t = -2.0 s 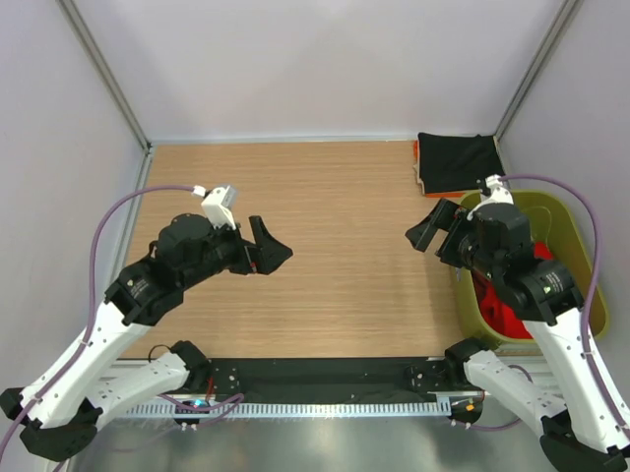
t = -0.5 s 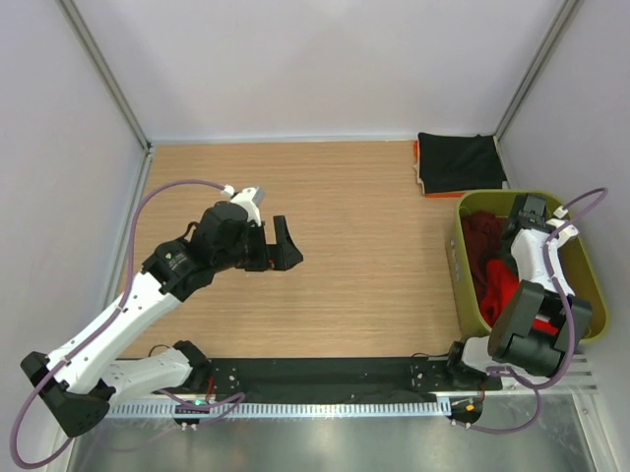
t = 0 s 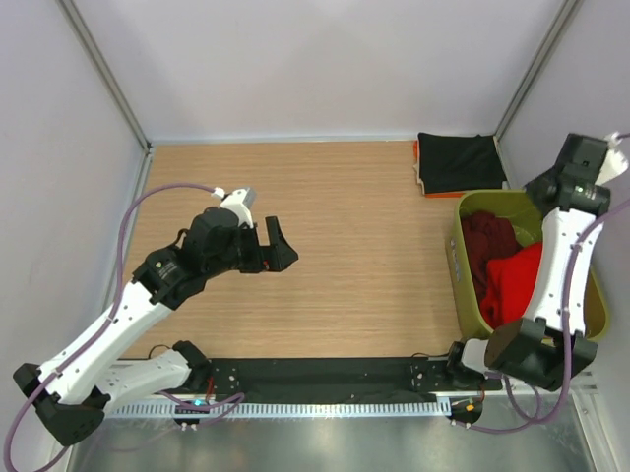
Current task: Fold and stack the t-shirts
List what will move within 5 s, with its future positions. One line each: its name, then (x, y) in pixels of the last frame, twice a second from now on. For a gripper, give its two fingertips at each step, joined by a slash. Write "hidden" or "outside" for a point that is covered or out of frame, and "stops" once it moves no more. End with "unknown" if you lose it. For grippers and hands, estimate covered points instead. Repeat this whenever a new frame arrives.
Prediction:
bright red t-shirt: (522, 287) (522, 287) (522, 287) (517, 278) (490, 198) (362, 160) (341, 230) (341, 240) (341, 240) (339, 232) (316, 201)
robot's left gripper: (265, 254)/(296, 253) (261, 260)/(292, 258) (260, 264)/(291, 261) (261, 264)/(292, 261) (246, 244)/(279, 236) (223, 235)/(253, 221) (245, 275)/(273, 262) (276, 275)/(299, 264) (291, 268)/(310, 257) (292, 231)/(292, 231) (204, 122)/(204, 122)
robot's right gripper: (535, 196)/(535, 196) (515, 230)/(529, 246) (497, 276)/(508, 288) (525, 249)/(525, 249) (514, 68)/(514, 68) (398, 94)/(398, 94) (375, 289)/(385, 295) (345, 279)/(356, 280) (330, 317)/(345, 319) (352, 288)/(352, 288) (376, 201)/(376, 201)

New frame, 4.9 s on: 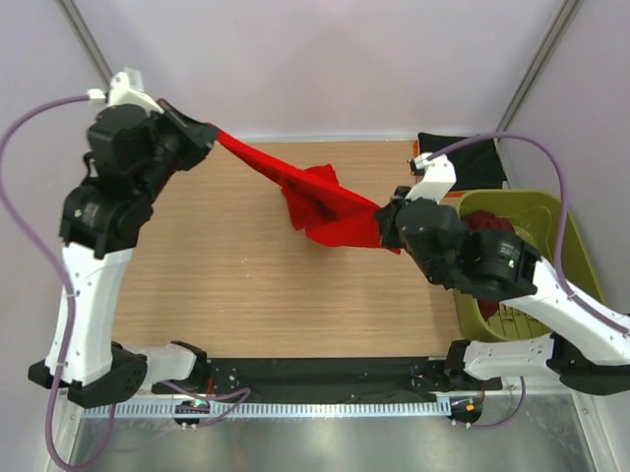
bright red t-shirt: (320, 199) (286, 215) (301, 190) (318, 178) (287, 217) (279, 228) (279, 228) (279, 228) (283, 229) (285, 227) (293, 221)
robot's left gripper: (214, 126)/(214, 126) (180, 133)/(180, 133) (223, 78)/(223, 78) (198, 122)/(198, 122) (177, 196)/(177, 196) (197, 227)/(213, 217) (249, 301)/(265, 295) (255, 298)/(255, 298) (229, 280)/(229, 280) (222, 271)/(222, 271) (205, 251)/(205, 251)
robot's right gripper: (379, 211)/(379, 211) (365, 198)/(365, 198) (384, 98)/(384, 98) (370, 156)/(370, 156) (256, 274)/(265, 270) (368, 224)/(381, 228) (386, 244)/(397, 248) (388, 240)/(399, 246) (380, 245)/(390, 250) (395, 242)/(395, 242) (387, 229)/(387, 229)

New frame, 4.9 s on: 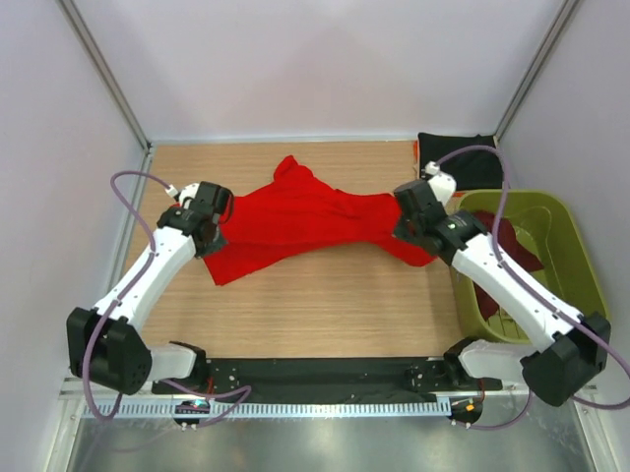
bright red t-shirt: (293, 220) (292, 225) (291, 226) (291, 226) (293, 227) (304, 233) (305, 234) (305, 234) (303, 233) (306, 212) (310, 212)
robot's left gripper: (208, 249)/(208, 249) (194, 256)/(194, 256) (202, 255)/(202, 255) (209, 260)/(209, 260) (209, 259)/(209, 259) (209, 259)/(209, 259) (209, 261)/(209, 261) (211, 262)/(211, 262) (211, 263)/(211, 263) (184, 198)/(184, 198) (133, 161)/(133, 161)
robot's right gripper: (401, 229)/(401, 229) (328, 246)/(343, 246) (368, 231)/(381, 235) (349, 226)/(359, 231) (366, 248)/(366, 248) (399, 289)/(409, 293) (399, 293)/(410, 300) (401, 308)/(411, 316) (404, 305)/(404, 305) (425, 205)/(425, 205) (542, 153)/(542, 153)

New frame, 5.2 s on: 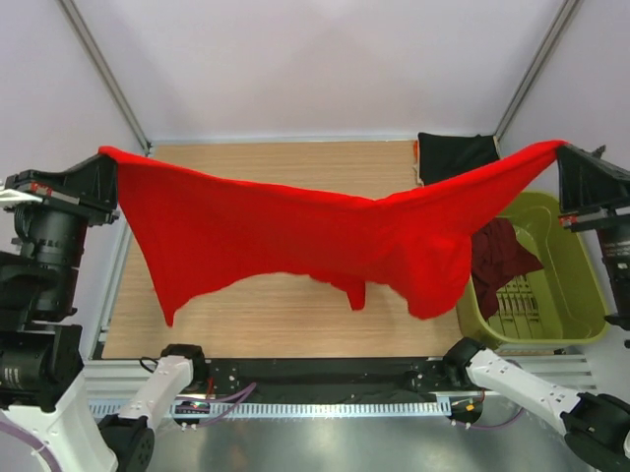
bright red t-shirt: (310, 229) (286, 210) (289, 193) (305, 183) (303, 210) (307, 248) (304, 267) (276, 246) (270, 223) (270, 227) (270, 231)
robot's left gripper: (113, 145)/(113, 145) (167, 111)/(167, 111) (138, 43)/(138, 43) (169, 171)/(169, 171) (144, 160)/(144, 160) (30, 157)/(30, 157) (118, 112)/(118, 112) (171, 151)/(171, 151) (179, 141)/(179, 141) (175, 153)/(175, 153) (165, 167)/(165, 167)
robot's right gripper: (557, 138)/(557, 138) (403, 67)/(403, 67) (451, 7)/(451, 7) (440, 144)/(440, 144) (458, 176)/(458, 176) outside (467, 30)/(467, 30) (366, 105)/(366, 105) (366, 125)/(366, 125) (366, 154)/(366, 154) (353, 183)/(353, 183)

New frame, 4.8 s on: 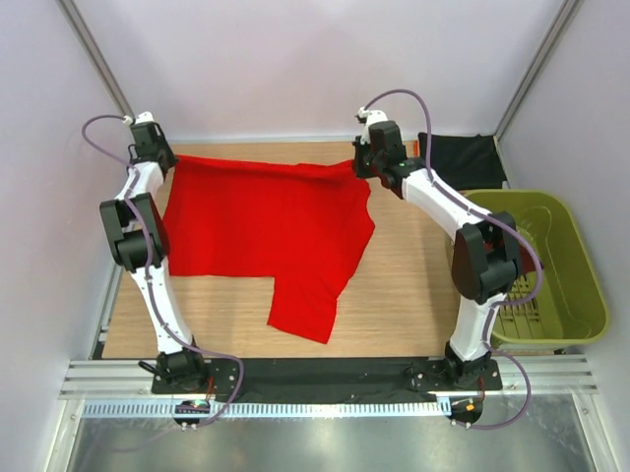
robot's left gripper: (168, 160)/(168, 160) (163, 183)/(166, 182) (160, 201)/(166, 198) (196, 222)/(202, 218) (217, 229)/(223, 224) (215, 220)/(221, 213) (215, 232)/(221, 225) (213, 242)/(219, 236) (213, 242)/(219, 236) (210, 247)/(217, 240) (207, 223)/(215, 214)
robot's right gripper: (356, 166)/(356, 166) (358, 221)/(358, 221) (357, 221)/(365, 220) (366, 206)/(376, 207) (376, 209)/(378, 209) (377, 201)/(387, 205) (367, 198)/(375, 201) (381, 203)/(381, 203) (363, 193)/(363, 193) (376, 202)/(376, 202) (376, 202)/(380, 203)

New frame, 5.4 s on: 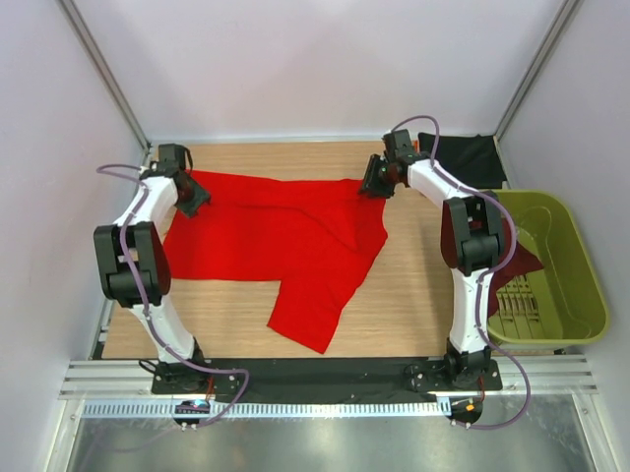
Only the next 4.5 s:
robot's left gripper: (199, 212)/(206, 204) (187, 226)/(192, 220) (186, 229)/(192, 224) (186, 228)/(191, 224) (183, 227)/(189, 222) (181, 227)/(187, 223) (176, 213)/(183, 207) (179, 192)/(186, 186) (183, 195)/(183, 195) (182, 183)/(182, 183)
robot's right gripper: (359, 193)/(368, 197) (345, 211)/(353, 213) (347, 229)/(357, 229) (352, 233)/(352, 233) (362, 230)/(362, 230) (370, 226)/(370, 226) (367, 220)/(367, 220) (363, 214)/(363, 214) (362, 214)/(362, 214) (363, 202)/(363, 202)

